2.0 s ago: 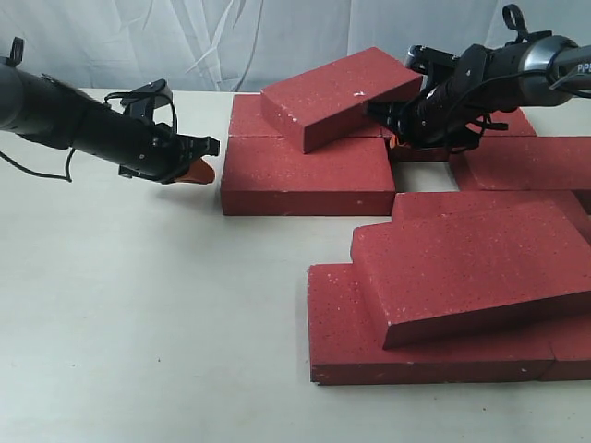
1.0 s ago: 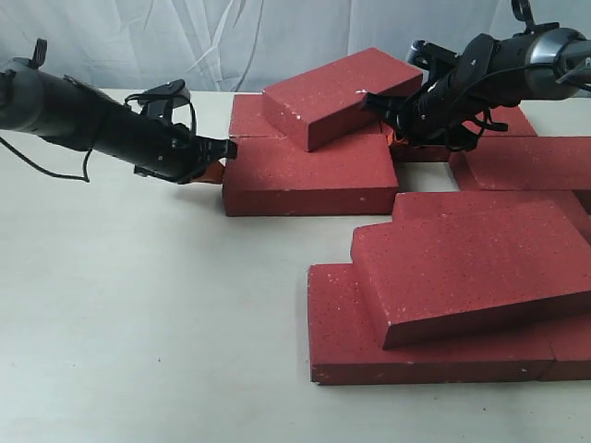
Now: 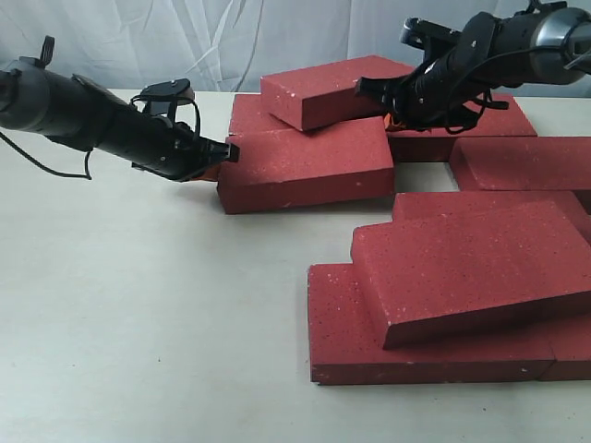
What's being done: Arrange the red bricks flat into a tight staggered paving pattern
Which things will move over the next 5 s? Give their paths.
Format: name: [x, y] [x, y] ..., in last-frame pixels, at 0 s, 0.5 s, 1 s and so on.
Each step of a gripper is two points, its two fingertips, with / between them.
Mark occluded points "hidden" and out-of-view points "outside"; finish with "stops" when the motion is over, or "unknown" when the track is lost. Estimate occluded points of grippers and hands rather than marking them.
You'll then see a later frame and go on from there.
red brick: [307, 164] [312, 154] [318, 160] [323, 166] [326, 170] [326, 170] [322, 168] [319, 168] [321, 171] stops
robot's left gripper: [230, 179]/[231, 179] [235, 182]/[236, 182] [241, 185]/[241, 185] [244, 183]/[244, 183] [217, 190]/[217, 190] [222, 199]/[223, 199] stops
robot's right gripper: [382, 129]/[382, 129] [382, 107]/[382, 107] [400, 121]/[400, 121] [411, 135]/[411, 135] [425, 132]/[425, 132] [379, 181]/[379, 181] [348, 192]/[348, 192] [345, 199]/[345, 199] [347, 212]/[347, 212] [377, 142]/[377, 142] [382, 166]/[382, 166]

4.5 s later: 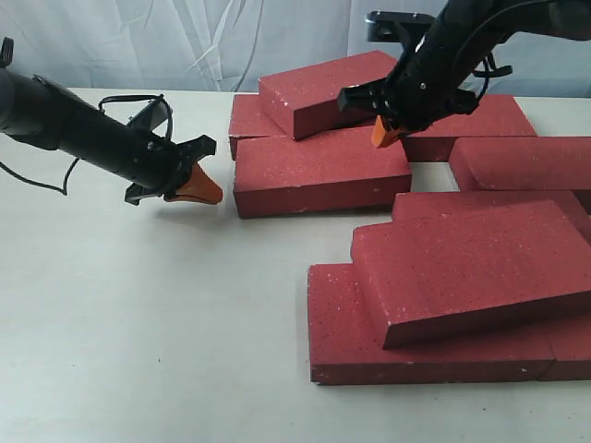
red brick: [321, 171] [324, 173] [328, 174] [331, 176] [349, 175] [367, 175] [378, 174] [383, 174] stops
robot's left gripper: [224, 201]/[224, 201] [226, 202]/[226, 202] [224, 195]/[224, 195] [250, 193]/[250, 193] [271, 187]/[272, 187] [284, 186]/[285, 186] [299, 185]/[300, 185] [297, 184]/[298, 183] [301, 188]/[301, 188] [279, 192]/[279, 192] [229, 205]/[229, 205]
robot's right gripper: [377, 142]/[377, 142] [382, 166]/[382, 166] [389, 111]/[389, 111] [414, 91]/[414, 91] [414, 91]/[414, 91] [414, 91]/[414, 91] [414, 92]/[414, 92] [416, 100]/[416, 100] [416, 102]/[416, 102] [419, 120]/[419, 120] [437, 131]/[437, 131]

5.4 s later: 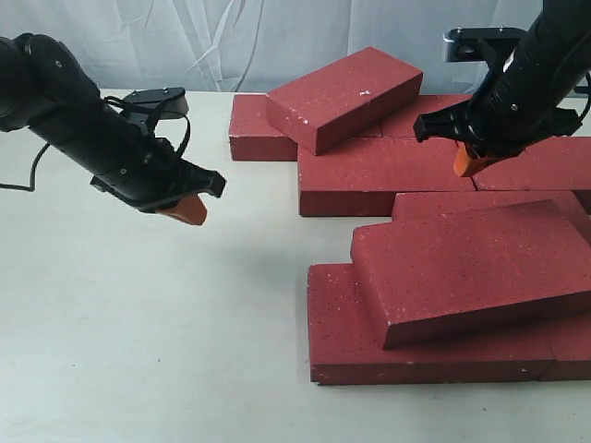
red brick: [477, 270] [477, 270] [477, 270] [477, 270] [454, 267] [404, 228] [336, 201] [255, 191] [180, 209] [153, 231] [155, 235]
robot's left gripper: [205, 219]/[206, 219] [253, 242]/[253, 242] [292, 249]/[292, 249] [317, 287]/[317, 288] [336, 295]/[336, 296] [287, 242]/[287, 243] [230, 201]/[230, 201] [164, 196]/[164, 196] [75, 204]/[76, 204] [54, 236]/[54, 236] [35, 236]/[36, 235]
robot's right gripper: [460, 172]/[460, 172] [524, 173]/[524, 173] outside outside [555, 252]/[555, 252] [507, 219]/[507, 219] [441, 195]/[441, 195] [360, 179]/[360, 179] [269, 208]/[269, 208] [264, 228]/[264, 228] [329, 198]/[329, 198]

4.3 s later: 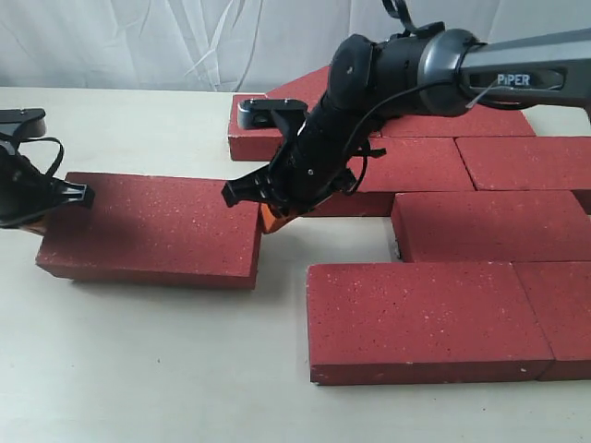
red brick: [152, 229] [154, 233] [156, 238] [163, 242] [200, 238] [215, 238] [224, 239] [234, 241] [254, 237] [266, 239] [290, 239]
robot's left gripper: [62, 230]/[63, 230] [35, 236]/[35, 236] [38, 235]/[38, 235] [68, 232]/[68, 232] [106, 229]/[106, 229] [121, 222]/[121, 222] [104, 241]/[104, 241] [134, 265]/[135, 265] [158, 253]/[158, 253] [138, 242]/[138, 242] [196, 238]/[197, 238]
robot's right gripper: [258, 230]/[258, 230] [307, 218]/[307, 218] [404, 156]/[404, 156] [438, 120]/[438, 120] stops

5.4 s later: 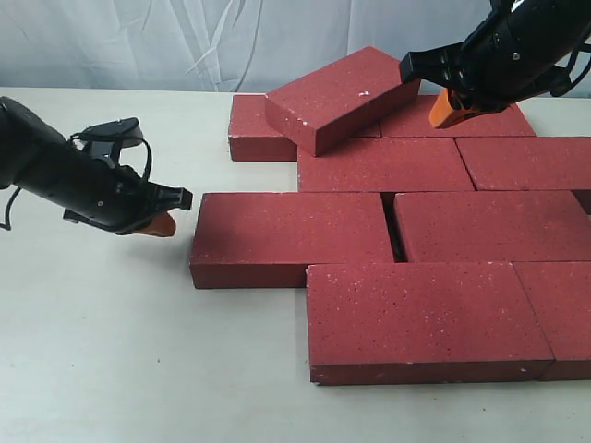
red brick: [292, 239] [309, 236] stops
robot's left gripper: [176, 232]/[176, 232] [220, 231]/[220, 231] [190, 235]/[191, 235] [197, 231]/[197, 231] [195, 234]/[195, 234] [207, 244]/[207, 244] [171, 227]/[171, 227] [156, 178]/[156, 178] [217, 126]/[217, 126] [264, 121]/[264, 121] [276, 124]/[276, 124]
robot's right gripper: [434, 122]/[434, 122] [434, 121]/[434, 121] [434, 121]/[434, 121] [434, 119]/[434, 119] [434, 119]/[434, 119] [436, 119]/[436, 119] [439, 115]/[439, 115] [451, 91]/[451, 91] [430, 74]/[430, 74] [430, 62]/[430, 62] [419, 71]/[419, 71]

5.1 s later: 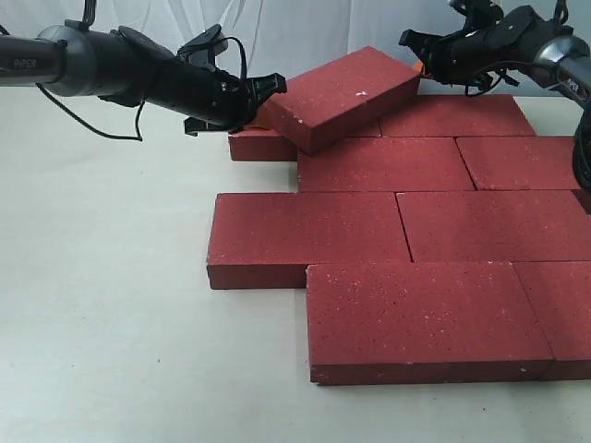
red brick with white chip: [342, 99] [332, 94] [311, 73] [214, 78] [136, 136] [126, 159] [119, 175] [119, 175] [125, 174] [132, 173] [139, 172]
robot's left gripper: [276, 124]/[276, 124] [268, 120]/[268, 120] [226, 95]/[226, 95] [122, 107]/[123, 107] [53, 147]/[53, 147] [42, 148]/[42, 148] [10, 166]/[10, 166] [25, 201]/[25, 201] [30, 193]/[30, 193] [27, 174]/[27, 174] [61, 169]/[61, 169]
robot's right gripper: [416, 75]/[416, 75] [404, 73]/[404, 73] [391, 51]/[391, 51] [297, 53]/[297, 53] [216, 130]/[216, 130] [212, 184]/[212, 184] [232, 166]/[232, 166] [263, 119]/[263, 119] stops

